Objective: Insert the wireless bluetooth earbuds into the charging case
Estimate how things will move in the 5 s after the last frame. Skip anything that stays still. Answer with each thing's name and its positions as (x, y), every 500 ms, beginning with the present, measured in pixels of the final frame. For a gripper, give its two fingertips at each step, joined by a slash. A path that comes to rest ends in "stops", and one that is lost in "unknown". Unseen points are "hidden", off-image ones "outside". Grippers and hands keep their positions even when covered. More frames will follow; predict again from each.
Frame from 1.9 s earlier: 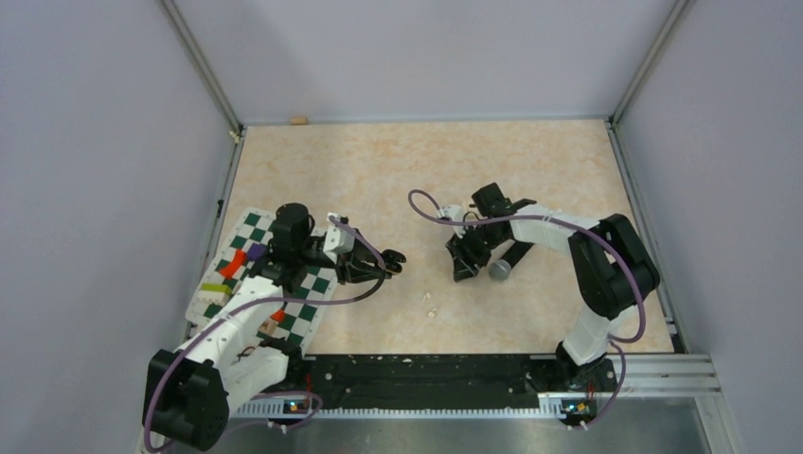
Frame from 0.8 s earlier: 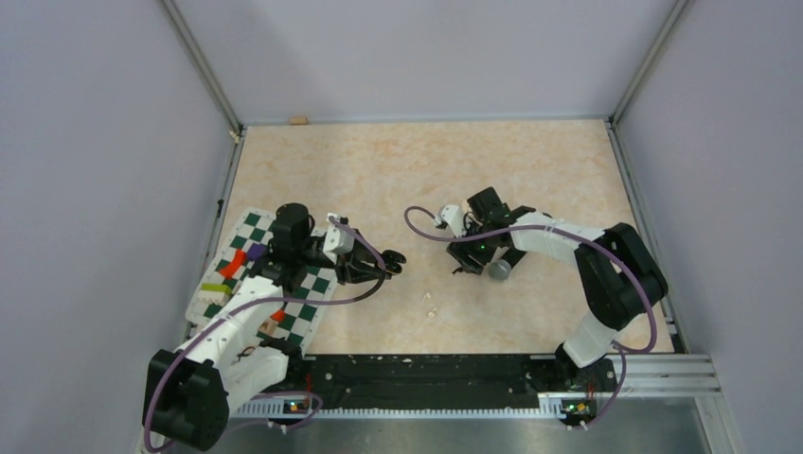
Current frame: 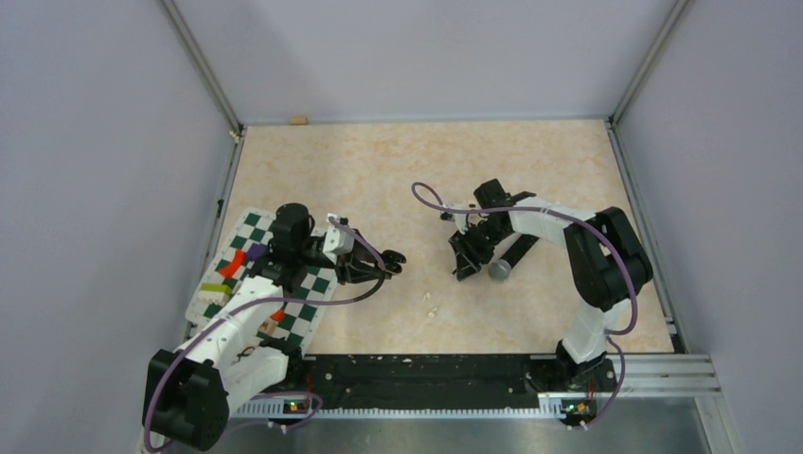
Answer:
black charging case: (394, 260) (394, 260) (394, 260) (394, 260) (394, 260) (394, 260) (394, 248) (395, 225) stops
black earbud: (455, 271) (455, 271) (455, 271) (455, 271) (456, 272) (456, 273) (459, 258) (462, 213) hidden hidden hidden
robot's left gripper: (393, 265)/(392, 275) (393, 265)/(392, 275) (393, 265)/(392, 275) (393, 265)/(392, 275) (393, 266)/(392, 276) (393, 266)/(392, 276) (393, 262)/(392, 272) (393, 227)/(394, 236) (400, 225)/(403, 233) stops
robot's right gripper: (458, 278)/(464, 270) (459, 271)/(466, 264) (456, 269)/(462, 264) (456, 270)/(462, 265) (456, 271)/(461, 265) (458, 271)/(461, 268) (460, 262)/(462, 260) (465, 185)/(469, 180) (433, 188)/(436, 182) (422, 212)/(424, 206) (414, 220)/(416, 214)

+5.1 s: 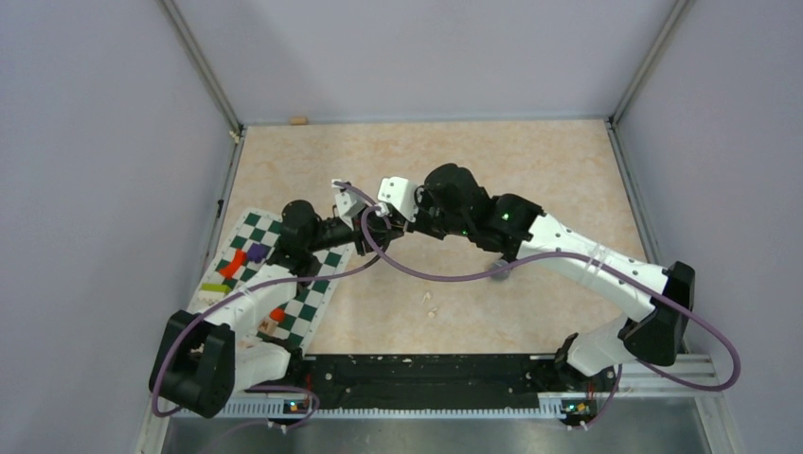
robot's right gripper: (413, 219)/(415, 213) (411, 216)/(412, 210) (410, 217)/(412, 210) (411, 218)/(413, 212) (412, 219)/(414, 213) (410, 219)/(411, 213) (408, 221)/(410, 215) (406, 223)/(407, 217) (404, 225)/(405, 220) (397, 240)/(404, 211) (408, 230)/(419, 183)

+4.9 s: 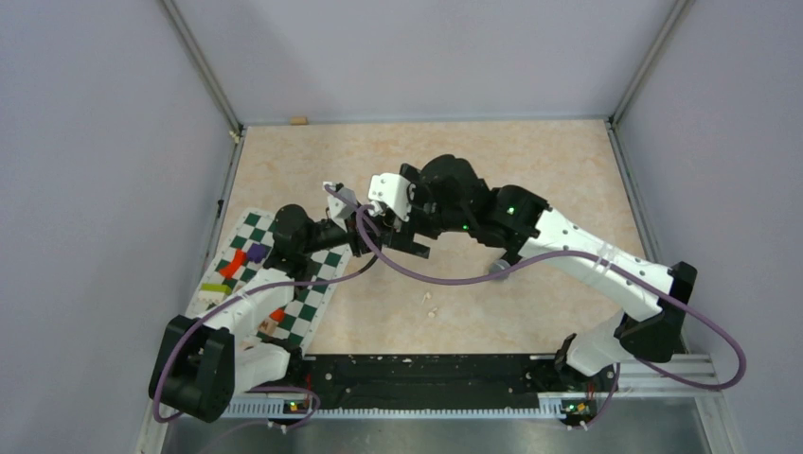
black charging case: hidden (397, 233) (396, 242) (396, 243) (397, 245) (398, 247) (403, 257) stops
robot's left gripper: (398, 223)/(400, 231) (400, 238)/(400, 247) (400, 247)/(399, 256) (401, 248)/(400, 258) (401, 249)/(400, 258) (401, 252)/(400, 261) (401, 265)/(398, 275) (403, 265)/(401, 274) (405, 249)/(406, 258) (407, 253)/(407, 262) (408, 256)/(407, 265)
robot's right gripper: (398, 239)/(408, 194) (423, 240)/(430, 190) (406, 254)/(410, 208) (402, 250)/(408, 205) (397, 238)/(408, 194) (402, 231)/(415, 186) (425, 231)/(441, 189) (418, 231)/(438, 191) (417, 214)/(444, 180) (415, 223)/(438, 187) (412, 236)/(430, 197)

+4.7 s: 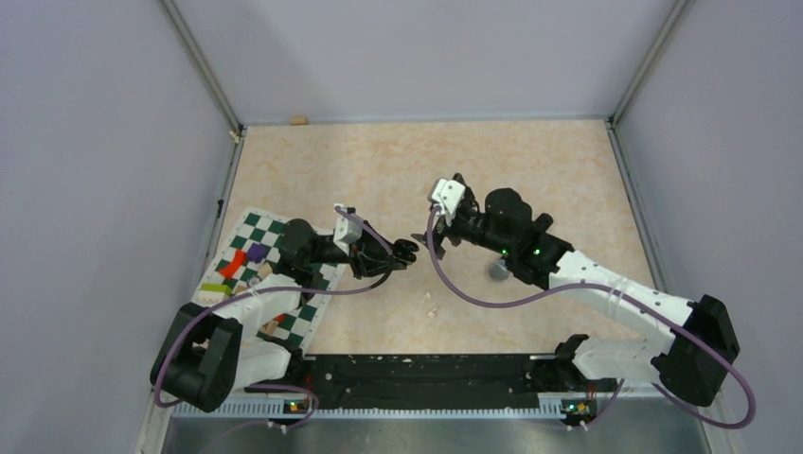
black charging case: (405, 250) (405, 253) (405, 257) (406, 256) (409, 235) (420, 216) stops
robot's left gripper: (408, 255)/(407, 264) (408, 257)/(407, 266) (408, 257)/(407, 266) (408, 259)/(407, 268) (409, 237)/(411, 244) (418, 219)/(422, 223) (416, 230)/(420, 229) (411, 226)/(429, 222) (368, 193)/(389, 196) (343, 207)/(366, 223) (348, 210)/(368, 227)
robot's right gripper: (412, 233)/(432, 195) (412, 240)/(429, 201) (412, 241)/(429, 201) (414, 253)/(426, 211) (455, 207)/(481, 171) (474, 209)/(504, 178) (478, 204)/(509, 175) (480, 200)/(513, 172) (473, 186)/(505, 162) (479, 176)/(508, 158) (478, 194)/(502, 171)

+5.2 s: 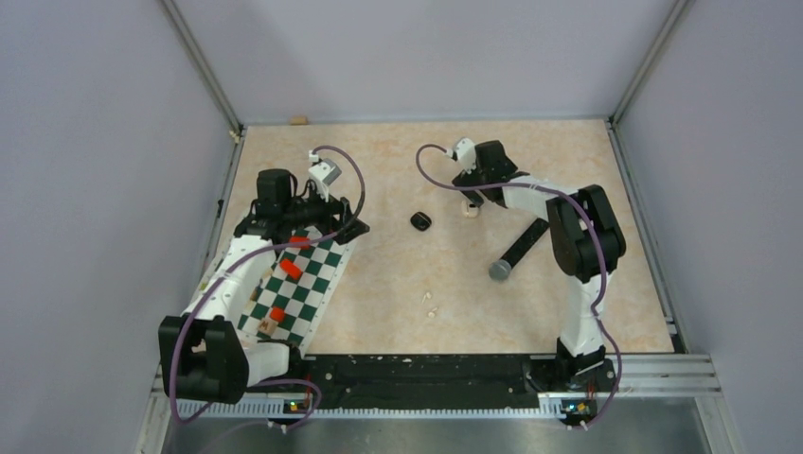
cream charging case: (470, 208) hidden hidden hidden (455, 214) (455, 214) (453, 221) (453, 222) hidden hidden hidden
robot's left gripper: (348, 210)/(368, 227) (349, 210)/(369, 227) (350, 210)/(369, 227) (350, 211)/(369, 227) (351, 211)/(370, 228) (352, 212)/(370, 228) (352, 212)/(370, 228) (353, 212)/(370, 229) (353, 212)/(371, 229) (352, 211)/(370, 228) (339, 148)/(363, 175)
robot's right gripper: (476, 193)/(499, 169) (476, 205)/(490, 176) (468, 219)/(478, 189) (451, 224)/(462, 194) (455, 186)/(470, 160) (459, 204)/(471, 179) (462, 216)/(473, 191) (462, 206)/(478, 194) (447, 229)/(465, 218) (448, 233)/(459, 222) (457, 206)/(466, 191)

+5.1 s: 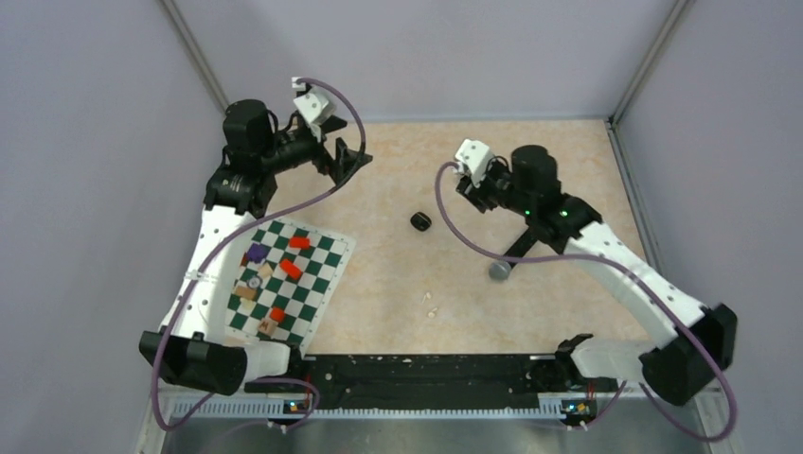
cream charging case: hidden (465, 194) (459, 199) (459, 199) (457, 200) (450, 210) (439, 237) (439, 233) stops
robot's left gripper: (349, 125)/(372, 157) (416, 180)/(432, 198) (443, 190)/(457, 205) (459, 201)/(467, 211) (462, 206)/(465, 211) (456, 211)/(456, 218) (439, 239)/(438, 248) (440, 234)/(439, 242) stops
robot's right gripper: (460, 188)/(471, 171) (465, 207)/(475, 189) (457, 212)/(465, 193) (456, 212)/(464, 193) (454, 213)/(469, 185) (455, 215)/(471, 171) (454, 247)/(452, 220) (452, 248)/(450, 227) (451, 240)/(449, 224) (449, 240)/(448, 226) (447, 237)/(447, 231)

